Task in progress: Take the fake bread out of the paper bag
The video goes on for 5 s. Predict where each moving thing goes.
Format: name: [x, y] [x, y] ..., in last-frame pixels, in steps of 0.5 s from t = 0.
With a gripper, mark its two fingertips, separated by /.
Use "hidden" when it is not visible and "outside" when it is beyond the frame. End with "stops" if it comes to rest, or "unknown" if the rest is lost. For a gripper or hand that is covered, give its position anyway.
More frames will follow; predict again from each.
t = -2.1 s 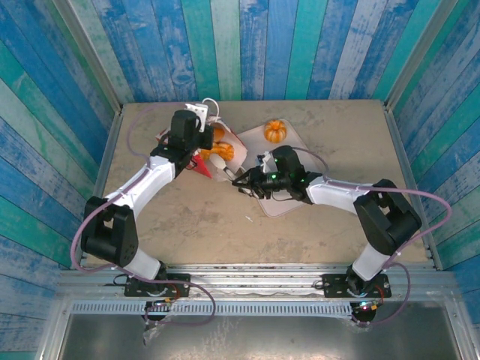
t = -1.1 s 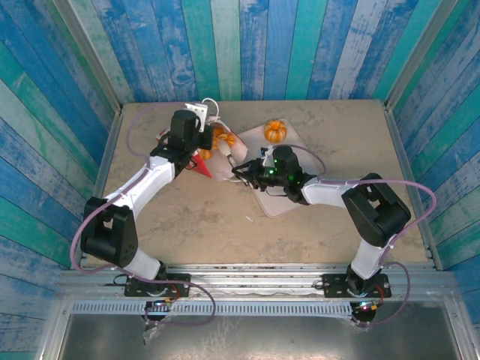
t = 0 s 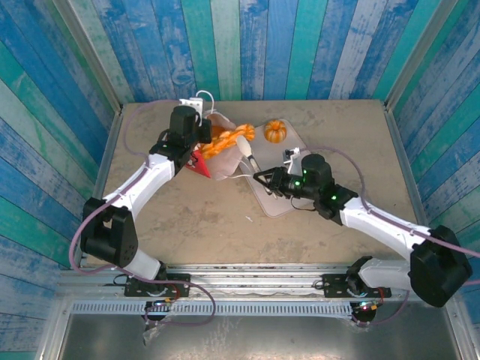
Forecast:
white-tipped tongs: [254, 165] [274, 165] [297, 171] [307, 180] [307, 189] [307, 198] [309, 206] [310, 210] [292, 193] [294, 188] [296, 184]
braided bread: [226, 141] [244, 133] [274, 134] [292, 145] [296, 157] [300, 169] [301, 175] stops
robot's right gripper: [255, 176]/[258, 179] [272, 175]/[275, 177] [296, 176]/[299, 178] [307, 190]/[310, 195] [309, 196]/[312, 200] [303, 207]/[307, 214] [302, 212]/[307, 221] [305, 217]/[310, 225] [289, 202]/[295, 203] [288, 205]/[295, 204] [293, 197]/[299, 196]

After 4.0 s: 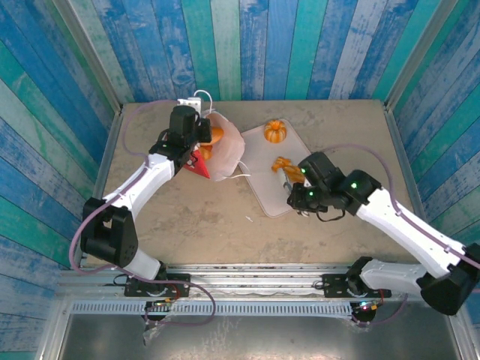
red paper bag: [205, 146] [205, 146] [205, 146] [205, 146] [205, 146] [205, 146] [205, 148] [206, 152] [206, 155] [206, 159] [206, 160]
white-tipped tongs: [292, 193] [294, 188] [296, 184] [299, 178] [302, 173] [304, 171] [297, 167] [279, 166] [257, 170] [235, 175] [225, 177]
braided bread: [301, 175] [301, 175] [301, 175] [302, 173] [305, 170] stops
croissant: [198, 152] [198, 152] [198, 152] [198, 152] [198, 152] [198, 152] [197, 154] [196, 156] [195, 159] [194, 162] [193, 163]
robot's left gripper: [203, 120]/[204, 120] [203, 120]/[204, 120] [203, 120]/[203, 120] [203, 120]/[203, 120] [202, 120]/[202, 120] [201, 120]/[202, 120] [202, 121]/[203, 121] [206, 127]/[206, 127] [208, 131]/[208, 131] stops
robot's right gripper: [289, 201]/[295, 203] [289, 205]/[295, 204] [293, 197]/[299, 196] [294, 188]/[300, 187] [295, 181]/[301, 180] [300, 180]/[306, 179] [295, 176]/[301, 176] [267, 180]/[273, 180] [240, 190]/[248, 191] [234, 189]/[242, 190] [231, 186]/[238, 188]

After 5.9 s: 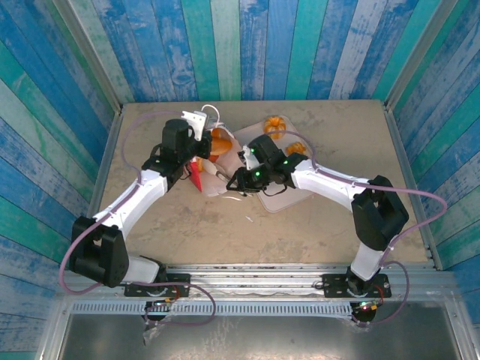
white-tipped tongs: [223, 178] [228, 178] [246, 178] [269, 175] [293, 171] [311, 167] [308, 164] [304, 154] [304, 149] stops
croissant: [192, 163] [197, 163] [209, 160] [232, 155] [257, 148] [277, 144] [276, 150] [272, 147] [273, 142] stops
robot's left gripper: [210, 133]/[210, 133] [208, 131]/[208, 132] [204, 130]/[205, 130] [202, 129]/[202, 130] stops
robot's right gripper: [228, 188]/[235, 188] [231, 188]/[237, 188] [247, 189]/[253, 188] [267, 191]/[273, 189] [290, 192]/[297, 190] [310, 178]/[317, 177] [307, 172]/[314, 172] [303, 164]/[310, 164] [303, 158]/[309, 158] [306, 155]/[312, 155] [305, 153]/[315, 153]

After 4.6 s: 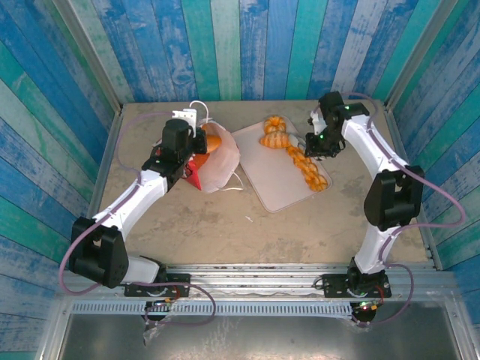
white-tipped tongs: [305, 148] [303, 146] [302, 145] [294, 148] [293, 149] [293, 147] [290, 145] [259, 169] [233, 175] [227, 170] [227, 166]
robot's right gripper: [306, 156]/[313, 156] [306, 152]/[315, 152] [308, 148]/[315, 148] [290, 155]/[296, 155] [290, 156]/[296, 156] [296, 154]/[301, 154] [291, 155]/[297, 155] [260, 179]/[267, 180] [237, 186]/[245, 187] [229, 179]/[237, 181] [228, 173]/[235, 178]

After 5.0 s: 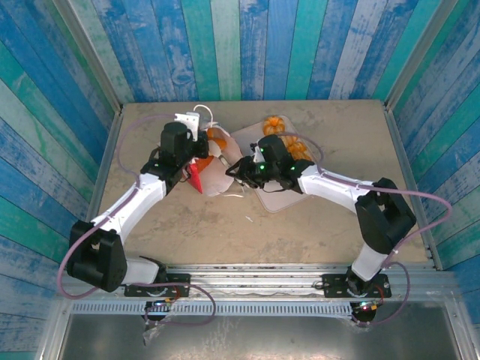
white-tipped tongs: [227, 166] [226, 163] [225, 161] [225, 160] [229, 161] [239, 161] [248, 160] [259, 157] [275, 151] [307, 154] [323, 167]
baguette: [200, 148] [200, 148] [200, 148] [200, 147] [204, 146] [212, 145] [221, 143] [231, 138] [245, 127] [277, 131] [303, 153]
robot's left gripper: [205, 133]/[206, 133] [205, 133]/[206, 133] [206, 133]/[207, 133] [206, 133]/[207, 134] [204, 132]/[205, 132] [201, 129]/[202, 129] [200, 129]/[201, 129] [198, 128]/[199, 128] [196, 128]/[197, 128] [196, 130]/[197, 130] [198, 132]/[199, 132]
robot's right gripper: [228, 173]/[235, 178] [226, 170]/[232, 176] [224, 167]/[230, 174] [223, 168]/[228, 173] [226, 170]/[231, 174] [235, 173]/[241, 175] [245, 173]/[252, 174] [263, 167]/[270, 168] [269, 167]/[277, 167] [309, 164]/[319, 165] [323, 177]/[334, 175]

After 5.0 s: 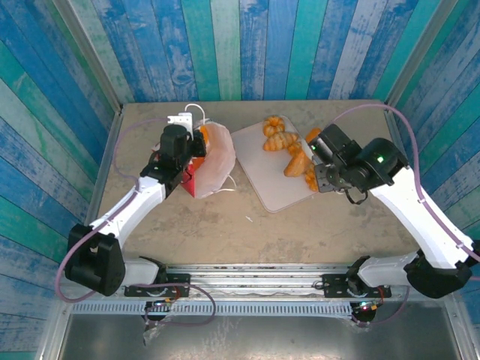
white-tipped tongs: [323, 167] [316, 170] [313, 172] [305, 174] [302, 174] [299, 174] [297, 173] [297, 190] [300, 200] [296, 197] [283, 186]
baguette: [303, 153] [304, 164] [303, 169] [298, 171] [295, 172] [293, 173] stops
robot's right gripper: [323, 177]/[334, 175] [320, 180]/[330, 176] [317, 181]/[327, 176] [312, 180]/[323, 174] [294, 173]/[304, 167] [289, 173]/[300, 166] [291, 175]/[300, 171] [296, 205]/[304, 202] [300, 210]/[307, 208] [300, 210]/[308, 208] [285, 191]/[293, 189]

